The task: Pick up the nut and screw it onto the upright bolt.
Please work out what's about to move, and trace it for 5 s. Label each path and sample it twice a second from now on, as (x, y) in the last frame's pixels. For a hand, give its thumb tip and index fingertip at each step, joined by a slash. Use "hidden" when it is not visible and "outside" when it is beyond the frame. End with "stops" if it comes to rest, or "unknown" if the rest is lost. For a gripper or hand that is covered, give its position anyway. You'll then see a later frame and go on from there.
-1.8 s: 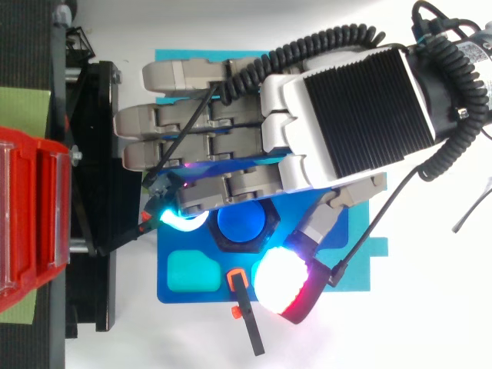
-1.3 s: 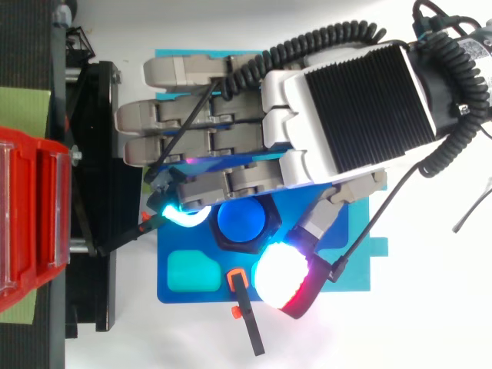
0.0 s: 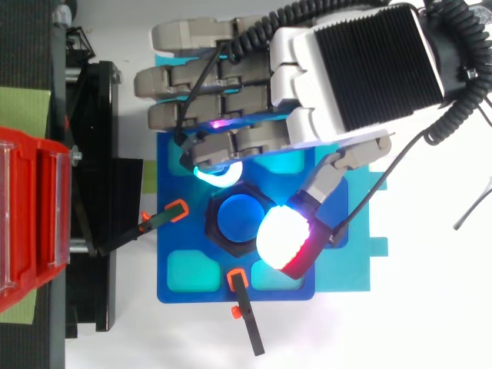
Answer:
five-fingered robot hand: (277, 244)/(218, 176) (282, 231)/(229, 164) (284, 226)/(163, 165) (278, 260)/(161, 201) (277, 254)/(185, 191) (276, 248)/(208, 181) (278, 250)/(197, 186) (281, 253)/(185, 190) (283, 256)/(174, 195) (281, 267)/(176, 206) (280, 277)/(178, 217)

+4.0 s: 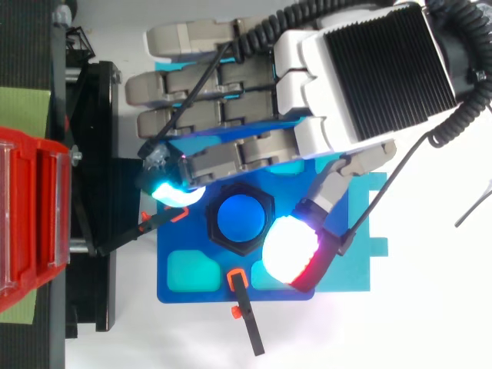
five-fingered robot hand: (283, 256)/(174, 195) (281, 267)/(176, 206) (280, 277)/(178, 217) (278, 283)/(182, 223) (277, 268)/(189, 206) (277, 251)/(200, 187) (278, 240)/(212, 174) (281, 242)/(209, 177) (289, 259)/(175, 201) (294, 283)/(168, 231) (288, 273)/(175, 217)

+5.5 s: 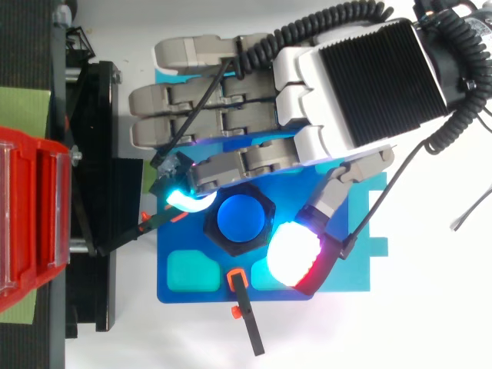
five-fingered robot hand: (288, 261)/(189, 201) (290, 247)/(204, 186) (292, 232)/(220, 170) (297, 221)/(219, 160) (303, 226)/(185, 166) (299, 240)/(179, 182) (297, 243)/(195, 183) (296, 240)/(212, 178) (297, 229)/(218, 164) (296, 221)/(188, 160) (297, 239)/(174, 178)

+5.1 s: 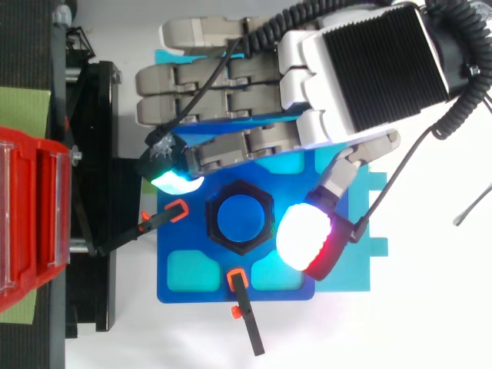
five-fingered robot hand: (297, 244)/(171, 183) (288, 261)/(178, 196) (286, 264)/(189, 198) (284, 258)/(198, 190) (284, 243)/(212, 175) (285, 234)/(214, 168) (291, 242)/(183, 175) (288, 268)/(185, 200) (286, 273)/(191, 203) (285, 267)/(197, 196) (285, 263)/(199, 194)

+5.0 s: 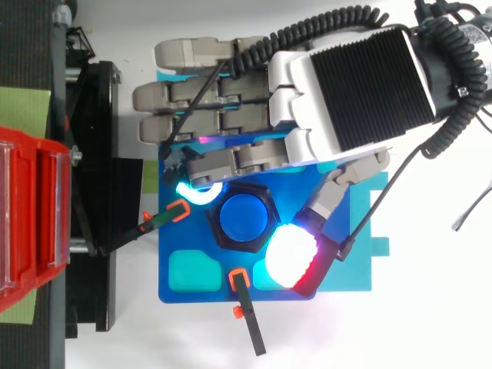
five-fingered robot hand: (285, 263)/(199, 194) (284, 261)/(200, 193) (284, 261)/(201, 193) (286, 261)/(196, 192) (288, 261)/(192, 191) (290, 261)/(188, 190) (292, 262)/(192, 192) (295, 263)/(197, 193) (294, 261)/(203, 192) stops

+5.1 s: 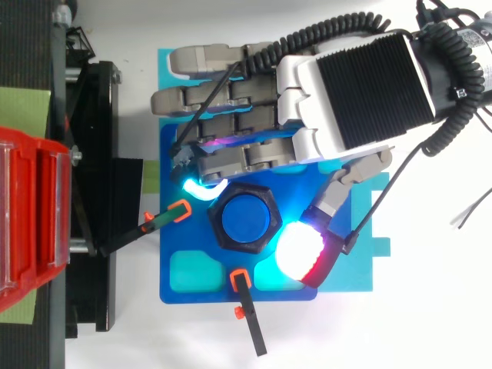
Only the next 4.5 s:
five-fingered robot hand: (294, 258)/(204, 189) (294, 257)/(205, 188) (293, 257)/(194, 186) (291, 258)/(165, 184) (348, 261)/(201, 176) (490, 219)/(317, 106) (490, 163)/(398, 53) (490, 131)/(399, 11) (490, 134)/(403, 20) (490, 143)/(401, 36)

